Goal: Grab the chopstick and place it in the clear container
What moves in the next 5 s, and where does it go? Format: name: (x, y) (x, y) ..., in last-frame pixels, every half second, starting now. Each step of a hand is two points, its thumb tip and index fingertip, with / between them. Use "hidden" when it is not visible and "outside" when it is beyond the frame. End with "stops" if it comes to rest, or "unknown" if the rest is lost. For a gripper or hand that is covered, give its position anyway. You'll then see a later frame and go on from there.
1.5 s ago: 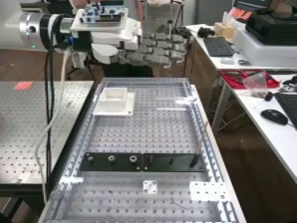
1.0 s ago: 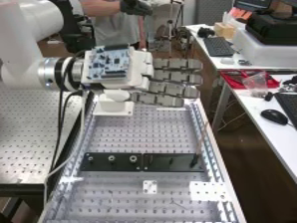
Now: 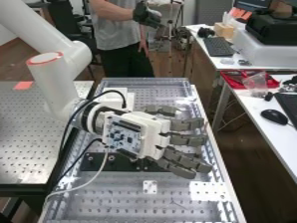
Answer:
white and grey robot hand: (180, 113)/(204, 122) (187, 116)/(209, 124) (194, 119)/(214, 127) (195, 117)/(216, 123) (198, 119)/(218, 124) (200, 120)/(218, 125) (202, 121)/(217, 126) (203, 122)/(215, 127) (203, 124)/(212, 127) stops
human hand in black glove on the left: (157, 14)/(161, 19) (161, 16)/(166, 20) (166, 19)/(171, 22) (167, 19)/(172, 23) (168, 21)/(172, 25) stops

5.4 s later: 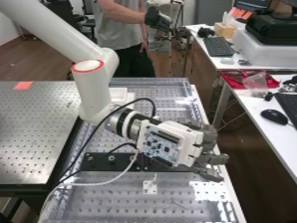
white and grey robot hand: (204, 126)/(211, 127) (207, 124)/(220, 127) (204, 124)/(218, 128) (203, 125)/(216, 129) (203, 125)/(215, 129) (203, 125)/(213, 129) (204, 126)/(211, 128) (203, 127)/(211, 129) (204, 125)/(216, 127) (201, 122)/(219, 127) (197, 125)/(215, 128)

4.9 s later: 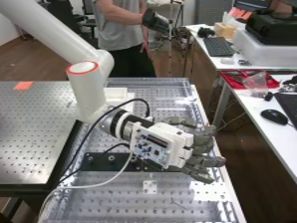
white and grey robot hand: (197, 125)/(215, 127) (198, 127)/(216, 131) (200, 124)/(218, 132) (203, 122)/(219, 132) (203, 120)/(219, 131) (202, 121)/(211, 127) (204, 121)/(214, 128) (205, 123)/(213, 128) (205, 124)/(212, 127) (207, 121)/(214, 123) (210, 112)/(220, 114)
human hand in black glove on the left: (167, 22)/(171, 26) (168, 22)/(171, 27) (167, 21)/(171, 26) (167, 21)/(170, 26) (167, 21)/(170, 25) (167, 22)/(170, 26) (168, 21)/(171, 25) (169, 21)/(171, 25) (170, 20)/(172, 24) (170, 16)/(173, 20) (170, 9)/(172, 13)

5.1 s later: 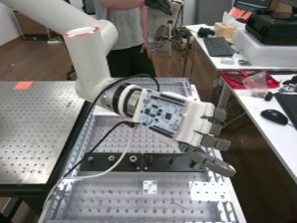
wooden chopstick: hidden hidden (187, 73) (178, 54) (175, 58) (175, 63) (175, 70) (173, 78) (174, 83) (175, 87) (176, 91)
white and grey robot hand: (211, 110)/(222, 113) (204, 81)/(214, 81) (193, 50)/(202, 51) (182, 34)/(189, 36) (182, 42)/(187, 44) (182, 50)/(187, 51) (184, 59)/(190, 60) (184, 67)/(190, 68) (184, 73)/(191, 74) (185, 77)/(191, 78) (185, 78)/(193, 80)
human hand in black glove on the left: (170, 7)/(172, 11) outside outside outside outside outside outside (162, 4)/(164, 6) (162, 4)/(165, 7) stops
bare human hand on the right: (141, 52)/(149, 57) outside outside (140, 46)/(147, 48) outside outside outside outside outside outside outside

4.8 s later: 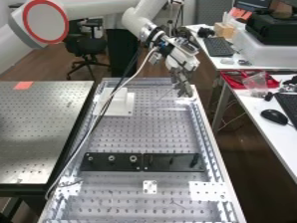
wooden chopstick: (175, 88) (177, 97) (179, 102) stops
white and grey robot hand: (185, 78)/(192, 79) (184, 77)/(195, 83) (183, 73)/(196, 83) (182, 64)/(195, 77) (181, 55)/(199, 66) (181, 35)/(207, 37) (181, 17)/(212, 12) (188, 19)/(220, 17) (195, 16)/(226, 13) (196, 15)/(228, 12) (197, 15)/(229, 13)
bare human hand on the right: outside outside outside outside outside outside (203, 41)/(213, 42) (207, 45)/(217, 48) stops

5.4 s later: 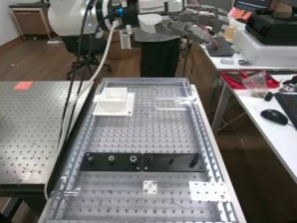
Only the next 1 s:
bare human hand on the right: (208, 45)/(218, 48) (199, 46)/(207, 50) (190, 48)/(195, 51)

